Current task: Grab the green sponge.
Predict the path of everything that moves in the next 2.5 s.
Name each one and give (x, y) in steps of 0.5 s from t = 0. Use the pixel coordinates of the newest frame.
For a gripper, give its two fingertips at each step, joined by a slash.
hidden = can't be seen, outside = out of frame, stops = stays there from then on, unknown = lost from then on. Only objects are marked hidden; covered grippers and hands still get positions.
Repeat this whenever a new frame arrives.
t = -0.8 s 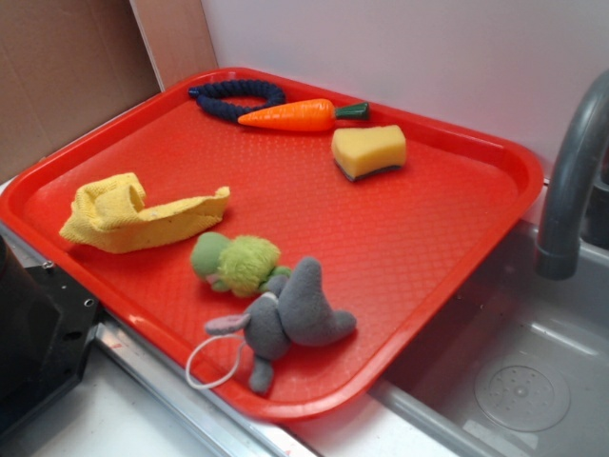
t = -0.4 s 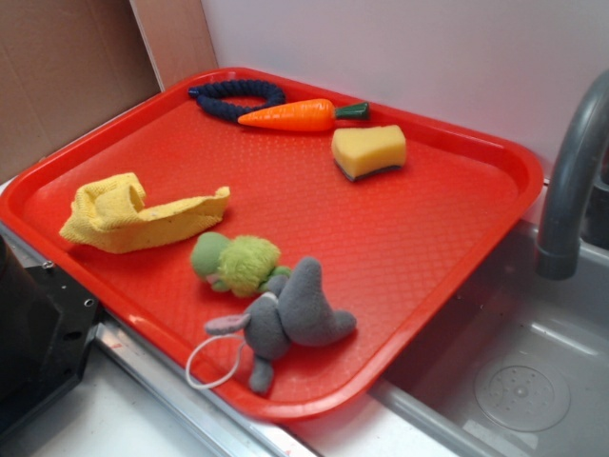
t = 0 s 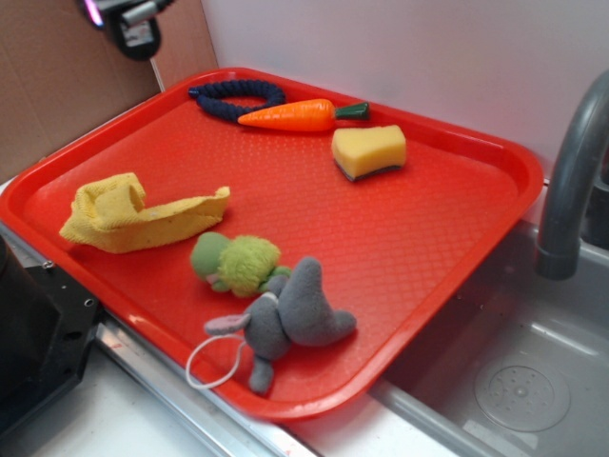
yellow sponge with dark green pad: (369, 152) (369, 152) (369, 152) (369, 152) (369, 151) (336, 151)
robot's right gripper: (132, 33)/(160, 54) (156, 31)/(182, 58) (251, 66)/(267, 99) (340, 95)/(353, 130) (401, 146)/(414, 171) (394, 160)/(401, 173)

